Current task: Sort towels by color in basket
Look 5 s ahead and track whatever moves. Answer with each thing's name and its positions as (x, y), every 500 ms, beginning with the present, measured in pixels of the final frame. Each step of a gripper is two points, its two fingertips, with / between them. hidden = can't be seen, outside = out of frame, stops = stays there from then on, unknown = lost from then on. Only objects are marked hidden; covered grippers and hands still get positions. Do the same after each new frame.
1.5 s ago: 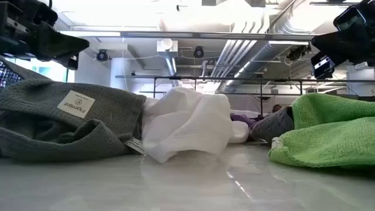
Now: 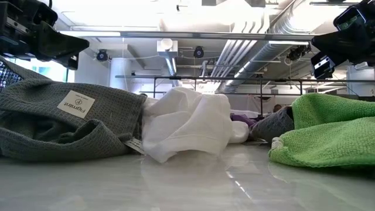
pink towel: hidden hidden hidden hidden hidden hidden hidden (139, 94) (117, 85) (81, 70) (44, 55)
robot's left gripper: (88, 44)/(88, 44) (89, 43)/(89, 43) (96, 9)/(96, 9) (135, 46)/(136, 46) (137, 92)/(142, 92) (124, 118)/(129, 121) (115, 129)/(119, 131) (130, 112)/(130, 112) (151, 12)/(151, 12) (98, 1)/(98, 1) (57, 39)/(57, 39)

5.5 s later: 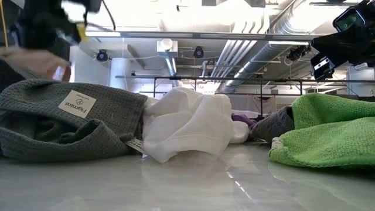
pink towel: (34, 73) (46, 97) hidden hidden hidden hidden hidden hidden hidden hidden hidden
robot's left gripper: (28, 69)/(28, 69) (49, 87)/(50, 89) (56, 64)/(62, 64) (51, 107)/(53, 108) (71, 102)/(72, 102) (43, 75)/(46, 75) (38, 112)/(38, 112) (48, 117)/(52, 118) (59, 99)/(64, 99) (46, 116)/(48, 117) (72, 67)/(76, 65)

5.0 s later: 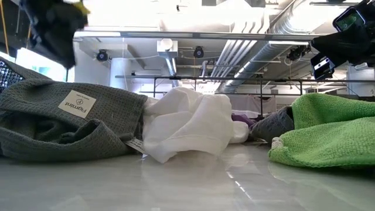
white towel: (190, 124) (190, 124) (190, 124) (193, 125) (203, 121) (181, 83) (108, 63) (50, 52) (33, 53) (30, 67) hidden
robot's left gripper: (72, 67)/(76, 65) (144, 6)/outside (171, 75)/(171, 68) (190, 128)/(190, 125) (192, 151)/(192, 152) (183, 36)/(183, 36) (112, 22)/(112, 22) (64, 40)/(63, 40) (46, 41)/(45, 41) (37, 69)/(37, 70) (41, 93)/(32, 95)

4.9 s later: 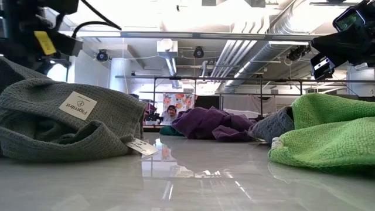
robot's left gripper: (37, 96)/(30, 98) (55, 48)/(49, 45) (17, 86)/(17, 87) (34, 112)/(34, 113) (52, 69)/(55, 70) (51, 107)/(52, 107) (63, 97)/(65, 98) (146, 36)/(147, 33) (174, 26)/(174, 21) (177, 33)/(177, 29) (179, 37)/(180, 33)
robot's right gripper: (314, 43)/(314, 43) (314, 43)/(314, 43) (314, 43)/(314, 43) (314, 43)/(314, 43) (314, 43)/(314, 43) (314, 43)/(314, 43) (314, 43)/(314, 43) (314, 43)/(314, 43) (310, 38)/(310, 39) (282, 59)/(282, 59) (256, 87)/(257, 89)

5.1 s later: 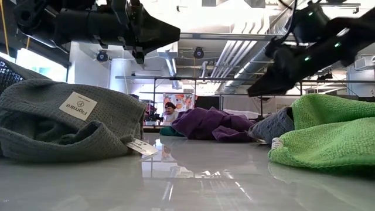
purple towel: (213, 125) (210, 128) (205, 128) (259, 50) (331, 14) hidden hidden hidden hidden hidden hidden
robot's right gripper: (248, 90)/(249, 92) (215, 117)/(215, 116) (208, 135)/(208, 134) (239, 33)/(239, 33) outside outside outside outside outside outside (365, 31)/(361, 35)

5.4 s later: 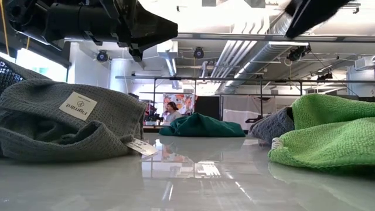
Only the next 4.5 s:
dark gray towel: (288, 125) (288, 125) (288, 125) (274, 120) (257, 115) (239, 110) (218, 108) (210, 122) (209, 125) (208, 127)
lime green towel: (335, 133) (335, 133) (335, 133) (333, 134) (330, 135) (326, 135) (322, 140) stops
robot's left gripper: (177, 32)/(177, 28) (176, 30)/(176, 25) (176, 36)/(176, 31) (176, 39)/(176, 35) (175, 40)/(176, 36) (178, 25)/(179, 22) (195, 10)/(197, 7) (185, 68)/(188, 66) (188, 75)/(191, 73) (187, 97)/(189, 96)
robot's right gripper: (294, 31)/(287, 38) (261, 92)/(260, 95) (276, 101)/(272, 102) (296, 109)/(285, 109) (292, 147)/(287, 143) (236, 90)/(236, 90) (216, 79)/(217, 80) (203, 97)/(206, 98) (230, 69)/(230, 73) (216, 119)/(217, 118)

